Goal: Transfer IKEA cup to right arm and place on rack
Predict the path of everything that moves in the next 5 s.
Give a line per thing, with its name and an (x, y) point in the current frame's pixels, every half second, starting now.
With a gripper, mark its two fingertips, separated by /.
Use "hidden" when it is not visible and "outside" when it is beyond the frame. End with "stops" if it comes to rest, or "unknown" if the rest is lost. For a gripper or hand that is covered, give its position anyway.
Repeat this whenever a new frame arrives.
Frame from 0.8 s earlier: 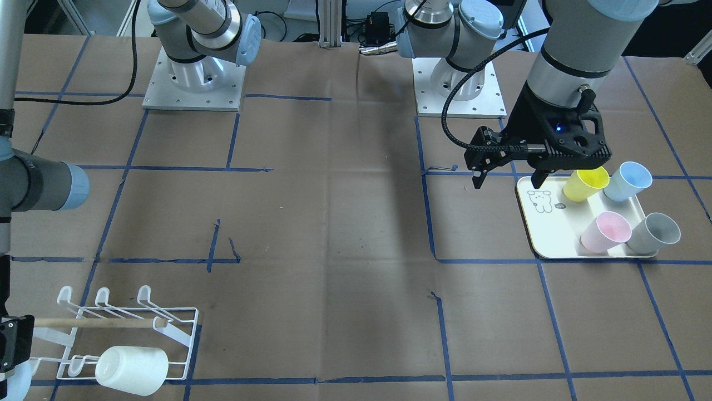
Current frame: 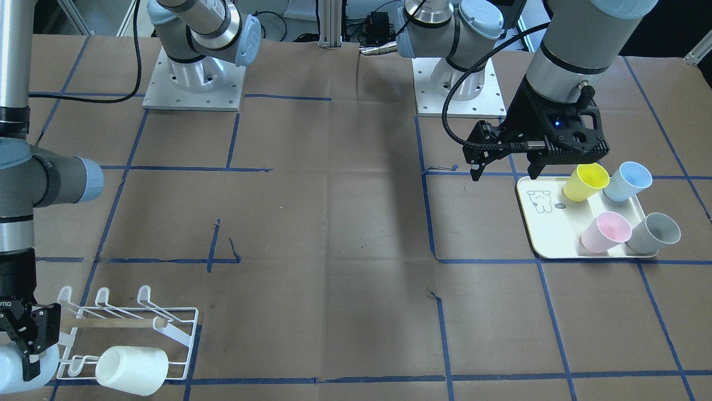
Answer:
pale blue cup: (24, 368) (37, 369) (49, 371) stops
robot's right gripper: (26, 382)/outside (37, 373)/outside (15, 361)/outside (45, 299)/outside (135, 218)/(71, 227) (190, 152)/(132, 157) (210, 119)/(154, 120) stops

